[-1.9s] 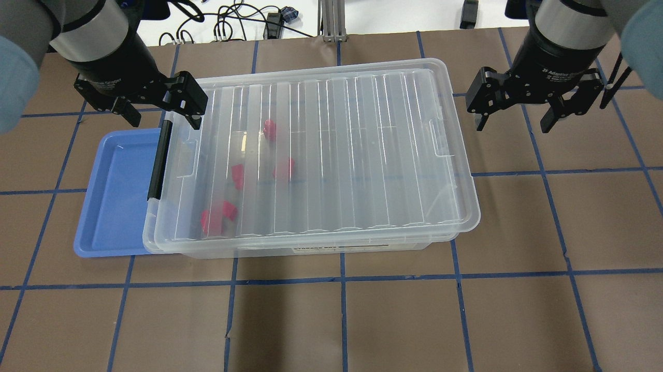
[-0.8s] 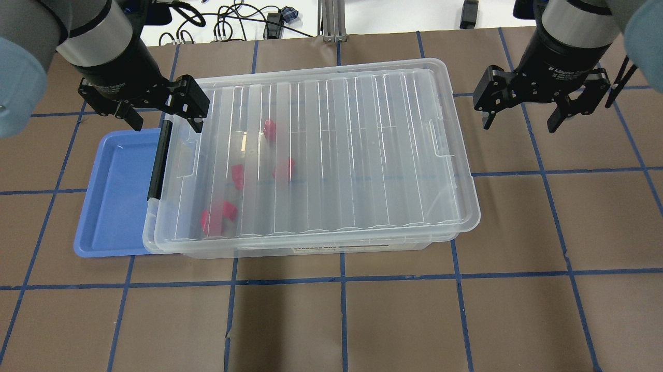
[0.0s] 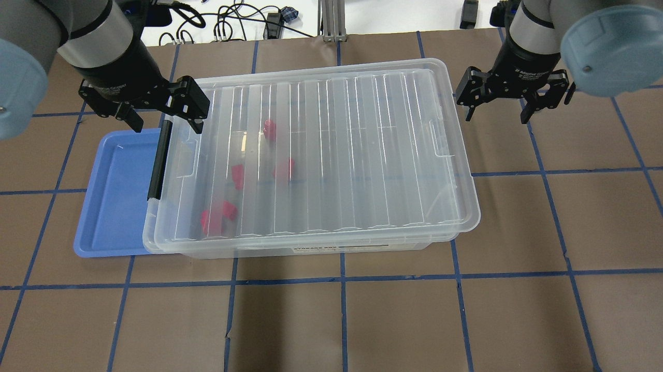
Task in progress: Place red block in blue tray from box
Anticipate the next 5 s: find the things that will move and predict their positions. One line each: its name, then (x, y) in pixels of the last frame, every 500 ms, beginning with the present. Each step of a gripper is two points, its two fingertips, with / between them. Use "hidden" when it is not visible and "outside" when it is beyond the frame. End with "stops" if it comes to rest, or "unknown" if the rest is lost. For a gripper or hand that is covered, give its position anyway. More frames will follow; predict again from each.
clear plastic lid: (314, 152) (314, 152) (314, 152) (314, 152) (317, 152) (335, 150) (356, 149) (381, 147) (405, 146) (417, 146) (423, 146)
robot's left gripper: (144, 128)/(199, 129) (145, 126)/(200, 127) (146, 124)/(200, 125) (146, 123)/(200, 124) (148, 124)/(202, 124) (149, 123)/(202, 124) (150, 121)/(204, 121) (158, 117)/(210, 115) (168, 119)/(216, 115) (182, 128)/(228, 124) (197, 139)/(238, 135)
robot's right gripper: (470, 117)/(521, 120) (458, 122)/(504, 125) (448, 124)/(492, 128) (446, 127)/(489, 130) (451, 125)/(494, 127) (469, 125)/(512, 125) (489, 121)/(533, 121) (513, 121)/(556, 118) (536, 122)/(578, 116) (549, 122)/(591, 115) (559, 123)/(601, 115)

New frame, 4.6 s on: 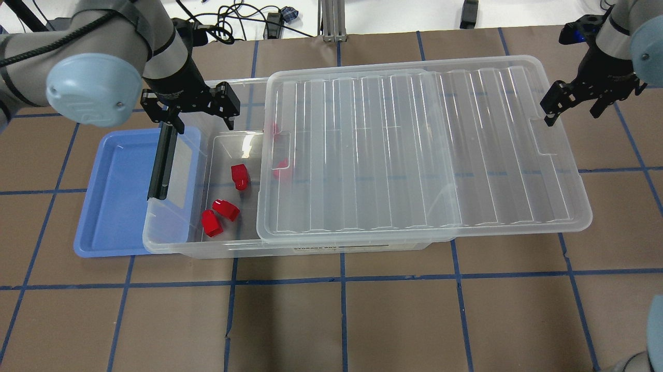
red block: (239, 177) (239, 177) (239, 177) (239, 177) (239, 177) (237, 172) (222, 159) (192, 137) (147, 129) (113, 146) (117, 171)
robot's left gripper: (185, 130)/(230, 126) (198, 140)/(239, 136) (208, 152)/(246, 148) (217, 165)/(253, 159) (222, 173)/(255, 167) (233, 175)/(248, 171) (226, 155)/(240, 152) (202, 134)/(217, 131) (144, 125)/(161, 124) (104, 141)/(119, 142) (113, 162)/(126, 162)
robot's right gripper: (550, 122)/(592, 115) (560, 123)/(602, 115) (565, 116)/(609, 108) (585, 99)/(635, 89) (588, 104)/(639, 94) (588, 105)/(639, 95) (588, 105)/(639, 95) (587, 106)/(637, 96) stops

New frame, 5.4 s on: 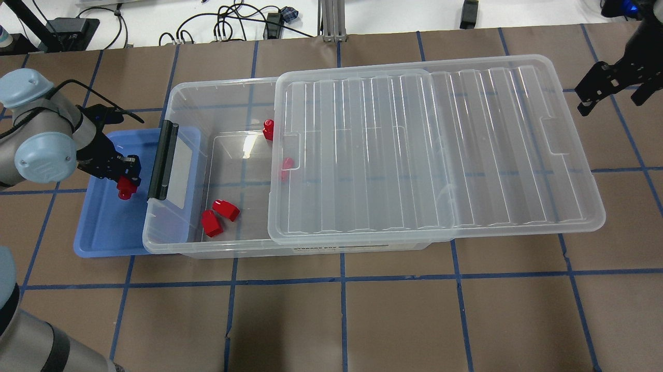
clear plastic lid: (431, 146) (431, 146) (431, 146) (431, 146) (431, 146) (428, 146) (422, 146) (394, 148) (365, 149) (337, 150) (318, 151)
robot's left gripper: (126, 183)/(139, 182) (120, 184)/(142, 183) (94, 160)/(133, 156) (126, 116)/(174, 111) (153, 116)/(204, 109) (160, 124)/(210, 116) (162, 120)/(213, 111) (159, 118)/(211, 111) (155, 115)/(207, 109) stops
robot's right gripper: (583, 111)/(633, 102) (583, 112)/(633, 102) (585, 113)/(635, 104) (600, 120)/(649, 114) (591, 126)/(637, 121) (584, 133)/(628, 128) (572, 141)/(615, 138) (543, 138)/(587, 137) (514, 136)/(558, 137) (487, 136)/(531, 139) (468, 137)/(512, 141)

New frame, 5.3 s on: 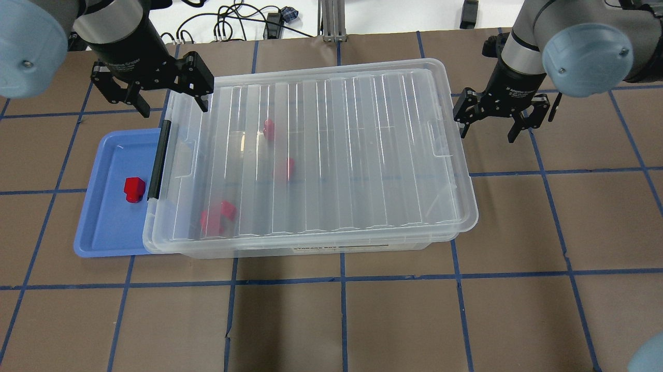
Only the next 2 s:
robot's right gripper: (464, 134)/(508, 139) (477, 112)/(526, 117) (480, 118)/(536, 125) (486, 123)/(546, 131) (486, 124)/(546, 131)

